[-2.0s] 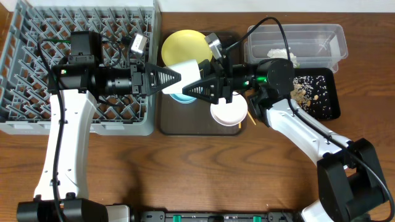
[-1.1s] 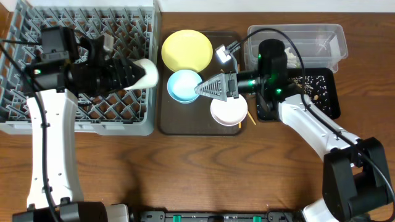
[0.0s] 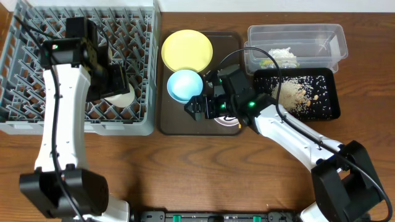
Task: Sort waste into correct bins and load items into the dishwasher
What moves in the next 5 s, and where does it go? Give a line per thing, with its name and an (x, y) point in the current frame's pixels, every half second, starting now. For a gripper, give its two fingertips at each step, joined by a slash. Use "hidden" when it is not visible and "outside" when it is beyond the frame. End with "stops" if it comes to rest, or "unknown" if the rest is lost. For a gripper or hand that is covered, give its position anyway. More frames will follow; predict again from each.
white cup: (120, 94) (122, 99) (124, 103) (128, 108) (132, 111) (133, 110) (133, 110) (133, 110) hidden (133, 110) (133, 110)
robot's left gripper: (106, 88)/(128, 84) (112, 97)/(133, 94) (111, 97)/(132, 94) (115, 104)/(135, 101) (112, 104)/(139, 100) (111, 92)/(139, 88) (130, 85)/(160, 84) (171, 86)/(196, 85) (188, 94)/(208, 92) (198, 105)/(216, 104) (203, 102)/(219, 102)
robot's right gripper: (184, 108)/(207, 105) (187, 106)/(211, 104) (188, 107)/(212, 104) (188, 107)/(212, 104) (188, 107)/(212, 104) (194, 91)/(219, 88) (242, 80)/(270, 79) (249, 86)/(279, 86) (253, 87)/(284, 88) stops

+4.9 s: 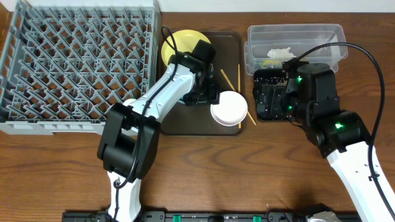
pale pink bowl: (229, 109) (229, 109) (229, 109) (229, 109) (223, 97) (205, 61) hidden (107, 12) (113, 14) (120, 17) (128, 23)
robot's left gripper: (203, 103)/(219, 102) (210, 105)/(224, 106) (212, 104)/(223, 104) (212, 106)/(221, 106) (214, 107)/(216, 107) (181, 52)/(182, 52) outside (98, 3)/(99, 4) (103, 14)/(104, 14) (115, 14)/(116, 15) (122, 20)/(128, 25)

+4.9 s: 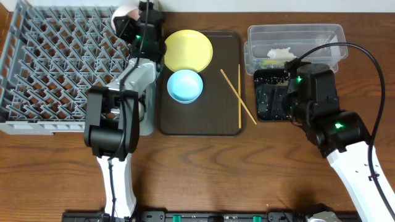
pale pink bowl: (126, 19) (134, 35) (137, 42) (139, 43) (139, 43) (139, 43) (139, 43) (139, 43) hidden hidden (139, 43)
light blue bowl: (185, 86) (185, 86) (185, 86) (185, 86) (185, 86) (187, 86) (191, 87) (176, 63) (140, 41) (106, 54) (109, 58)
robot's left gripper: (117, 20)/(122, 23) (134, 26)/(144, 35) (135, 25)/(149, 34) (143, 36)/(166, 41) (164, 68)/(183, 70) (170, 83)/(184, 84) (177, 84)/(178, 84) (162, 47)/(163, 47) (103, 33)/(104, 33) (95, 47)/(95, 47) (104, 51)/(105, 51)

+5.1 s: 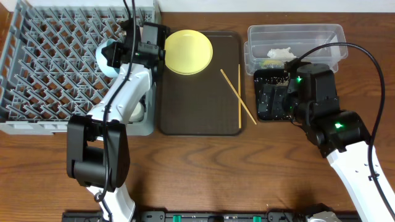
light blue bowl: (110, 58) (110, 58) (114, 61) (119, 65) (125, 71) (130, 77) (134, 80) stops
yellow plate: (187, 52) (187, 52) (187, 52) (187, 52) (187, 52) (187, 52) (187, 52) (187, 52) (187, 52) (187, 56) (187, 75)
robot's left gripper: (105, 50)/(106, 51) (104, 52)/(105, 52) (113, 47)/(114, 48) (119, 49)/(119, 50) (125, 53)/(127, 58) (125, 51)/(134, 64) (150, 55)/(170, 69) (176, 40)/(203, 44) (185, 60)/(206, 62) (186, 75)/(207, 77) (195, 89)/(215, 92)

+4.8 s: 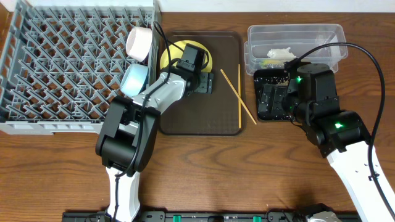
yellow plate: (186, 63) (188, 94) (189, 100) (190, 100) (190, 100) (190, 100) (190, 100) (190, 99) (193, 95) (196, 91) (196, 91)
robot's left gripper: (191, 82)/(211, 84) (208, 97)/(227, 100) (196, 76)/(220, 80) (153, 104)/(176, 98) (161, 110)/(175, 101) (163, 112)/(173, 104) (163, 118)/(171, 111) (167, 114)/(168, 113) (171, 112)/(172, 111) (172, 85)/(173, 84) (165, 95)/(180, 87)

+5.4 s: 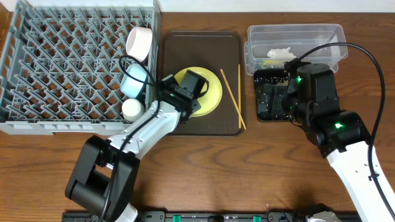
yellow plate: (196, 91) (196, 91) (187, 74) (176, 56) (172, 47) (190, 73) (196, 83) stops
robot's left gripper: (178, 109)/(190, 102) (180, 114)/(189, 108) (184, 111)/(185, 110) (168, 72)/(169, 72) (128, 25)/(129, 25) (103, 20)/(105, 20) (145, 60)/(156, 61) (182, 99)/(201, 102) (190, 110)/(205, 103) (178, 90)/(194, 80) (180, 101)/(190, 90)

